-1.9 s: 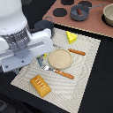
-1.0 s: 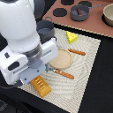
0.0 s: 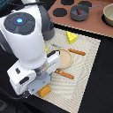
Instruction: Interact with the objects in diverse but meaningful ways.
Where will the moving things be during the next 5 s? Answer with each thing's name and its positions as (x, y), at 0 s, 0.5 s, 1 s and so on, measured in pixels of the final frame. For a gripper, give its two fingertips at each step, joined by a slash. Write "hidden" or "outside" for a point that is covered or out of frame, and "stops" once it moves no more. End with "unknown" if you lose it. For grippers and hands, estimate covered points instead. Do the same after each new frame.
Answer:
orange toy bread loaf: (41, 86) (41, 85) (42, 85) (42, 90) (37, 88) (33, 89) (32, 89) (29, 83) (26, 76) (22, 69) (18, 64)
gripper: (34, 88)/(48, 77) (34, 89)/(48, 78) (37, 87)/(46, 81) (36, 90)/(45, 84) (29, 87)/(42, 80) (27, 82)/(39, 85) (28, 80)/(38, 87) (26, 76)/(37, 81) (22, 69)/(33, 73) (18, 63)/(28, 67) (14, 58)/(25, 62)

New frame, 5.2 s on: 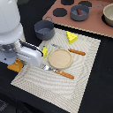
orange toy bread loaf: (17, 63) (15, 62) (15, 64) (16, 67) stops
gripper: (13, 57)/(24, 61) (11, 57)/(21, 61) (10, 60)/(19, 64) (8, 61)/(20, 66) (6, 59)/(21, 65) (5, 45)/(22, 50) (20, 38)/(37, 41) (33, 36)/(50, 37) (39, 37)/(56, 37) (40, 42)/(56, 39) (40, 44)/(55, 41)

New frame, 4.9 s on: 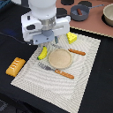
yellow toy banana: (43, 53) (43, 53) (43, 53) (43, 53) (43, 53) (43, 53) (43, 54) (44, 54) (44, 52) (42, 46) (42, 38)
gripper: (40, 44)/(55, 41) (39, 46)/(54, 43) (37, 49)/(51, 47) (35, 49)/(49, 47) (36, 49)/(50, 47) (37, 51)/(51, 48) (38, 51)/(50, 49) (43, 51)/(46, 50) (43, 51)/(46, 50) (41, 43)/(44, 42) (39, 26)/(42, 25)

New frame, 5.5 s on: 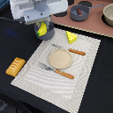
yellow toy banana: (42, 29) (48, 40) (58, 48) (63, 51) (60, 55) (59, 57) stops
gripper: (42, 25)/(45, 25) (47, 37)/(51, 36) (57, 44)/(60, 43) (61, 47)/(64, 46) (59, 51)/(62, 50) (58, 53)/(61, 53) (60, 51)/(72, 48) (66, 36)/(82, 31) (73, 24)/(90, 18) (77, 16)/(92, 10) (75, 11)/(88, 5)

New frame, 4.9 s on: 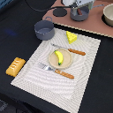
gray long-handled pan: (81, 13) (81, 13) (81, 13) (81, 13) (81, 13) (81, 13) (81, 13) (81, 13) (81, 13) (81, 13) (89, 1)
reddish-brown toy sausage: (79, 12) (79, 12) (79, 12) (79, 12) (79, 12) (79, 12) (79, 12) (80, 13) (80, 13) (80, 13) (88, 0)
gripper: (76, 12)/(90, 6) (74, 9)/(85, 3) (73, 8)/(82, 2) (71, 11)/(80, 5) (70, 14)/(78, 9) (69, 17)/(78, 11) (69, 19)/(77, 14) (70, 19)/(77, 15) (73, 18)/(75, 17) (74, 18)/(74, 18) (81, 6)/(81, 6)

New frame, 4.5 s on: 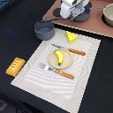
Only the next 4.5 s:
gray long-handled pan: (81, 13) (89, 1) hidden hidden (76, 0) (71, 1) (67, 0) (65, 2) (64, 6) (62, 9)
reddish-brown toy sausage: (80, 13) (88, 0) hidden hidden hidden (70, 0) (67, 0) (65, 2) (64, 5) (63, 8)
gripper: (74, 18)/(74, 18) (81, 6)/(81, 6) outside outside (69, 1)/(70, 1) (65, 5)/(65, 5) (60, 3)/(60, 3) (58, 5)/(58, 5) (57, 9)/(57, 9) (55, 13)/(55, 13)

